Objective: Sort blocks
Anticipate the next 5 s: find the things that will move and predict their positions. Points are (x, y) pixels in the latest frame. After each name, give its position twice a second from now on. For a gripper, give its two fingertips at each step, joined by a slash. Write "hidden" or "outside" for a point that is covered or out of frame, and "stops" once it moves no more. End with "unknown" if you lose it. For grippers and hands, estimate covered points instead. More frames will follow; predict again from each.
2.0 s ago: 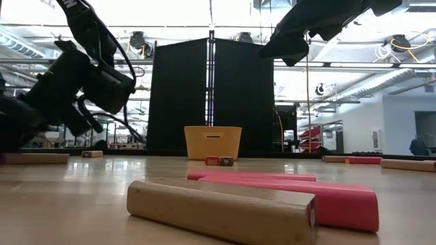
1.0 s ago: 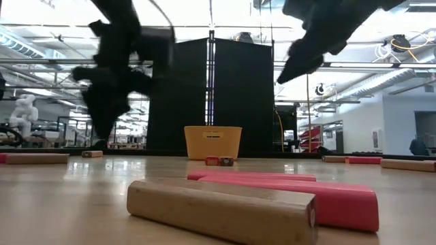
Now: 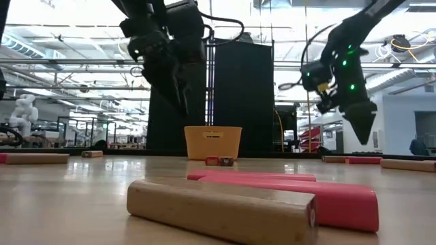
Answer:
red block: (363, 161) (363, 161) (371, 158) (376, 150) (344, 121) (412, 85) hidden hidden hidden hidden hidden
robot's left gripper: (183, 116)/(176, 108) (153, 87)/(150, 78) (160, 14)/outside (161, 16)/(157, 1) (162, 20)/(159, 7) (164, 31)/(163, 21) (165, 39)/(165, 30) stops
robot's right gripper: (364, 145)/(360, 141) (369, 163)/(362, 159) (373, 169)/(371, 168) (383, 152)/(382, 152) (344, 124)/(344, 125) (421, 86)/(420, 90) outside outside outside outside outside

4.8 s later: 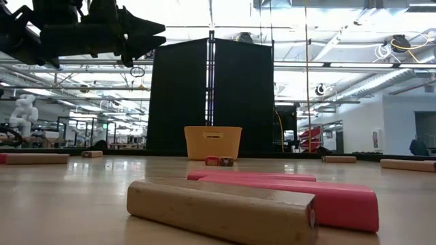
red block: (251, 182) (251, 182) (251, 182) (251, 182) (251, 182) (251, 182) (251, 182) (251, 182) (251, 182) (275, 128) (366, 40)
red block: (292, 200) (292, 200) (292, 200) (292, 200) (292, 200) (292, 200) (296, 203) (308, 209) (320, 215) stops
plain wooden block: (223, 212) (223, 212) (223, 212) (223, 212) (223, 212) (223, 212) (216, 214) (198, 219) (179, 224) (176, 225) (176, 225)
robot's left gripper: (165, 38)/(165, 27) (165, 38)/(165, 27) (165, 34)/(164, 23) (166, 33)/(163, 20) (164, 58)/(159, 45) (155, 49)/(145, 33) (157, 51)/(148, 36) stops
robot's right gripper: outside outside outside/(283, 21) (215, 77)/(207, 105) (212, 100)/(212, 115) (226, 134)/(230, 136) (242, 154)/(245, 151) (276, 208)/(274, 191) (278, 202)/(277, 197) (274, 129)/(275, 128) (386, 37)/(385, 40)

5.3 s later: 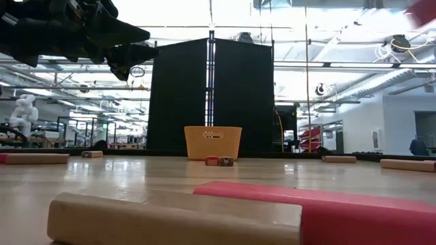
robot's right gripper: outside outside outside outside outside outside (367, 65)/(386, 64) (386, 112)/(408, 111) (405, 152)/(432, 149) (414, 156)/outside (423, 139)/outside

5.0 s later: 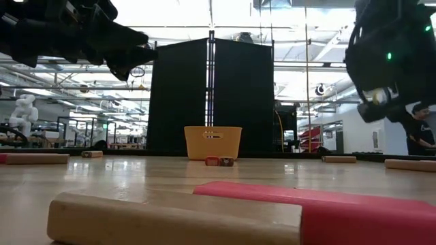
plain wooden block: (413, 165) (413, 165) (385, 165) (361, 164) (357, 164) stops
red block: hidden hidden (383, 165) (372, 164) (369, 164) (369, 164) (372, 164) (371, 140) (320, 92) (342, 31) hidden
robot's right gripper: (423, 139)/outside outside (393, 159)/(420, 154) (352, 146)/(373, 141) (348, 153)/(366, 146) (344, 169)/(363, 167) (356, 169)/(362, 169) (358, 144)/(364, 144) (299, 100)/(304, 104) (294, 44)/(299, 52) (410, 38)/(422, 43)

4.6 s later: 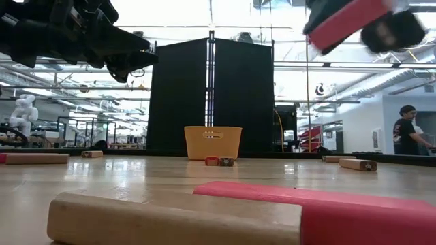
plain wooden block: (226, 161) (226, 161) (226, 161) (226, 161) (226, 161) (226, 161) (226, 161) (226, 161) (227, 161) (233, 160) (244, 161)
robot's right gripper: (308, 38)/(315, 46) outside outside outside outside (366, 52)/(392, 62) (214, 56)/(231, 68) (193, 110)/(208, 119) (198, 138)/(213, 142) (198, 158)/(214, 160) (203, 162)/(220, 164)

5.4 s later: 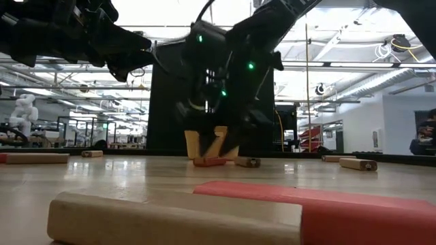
red block: (210, 161) (210, 161) (210, 161) (209, 159) (203, 150) (198, 141) (243, 119) (282, 73) hidden hidden hidden
robot's left gripper: (158, 57)/(151, 45) (158, 58)/(151, 45) (154, 77)/(149, 68) (147, 62)/(148, 54) (146, 70)/(145, 62) (144, 77)/(143, 70) (144, 77)/(143, 70) (144, 76)/(141, 69) (144, 76)/(142, 68) (148, 61)/(146, 51) (150, 83)/(148, 72)
robot's right gripper: (202, 156)/(218, 156) (171, 133)/(181, 131) (198, 136)/(185, 129) (212, 142)/(197, 136) (226, 173)/(208, 169) (204, 154)/(200, 153) (241, 116)/(239, 117) (282, 81)/(281, 83) (347, 3)/(344, 7) outside outside

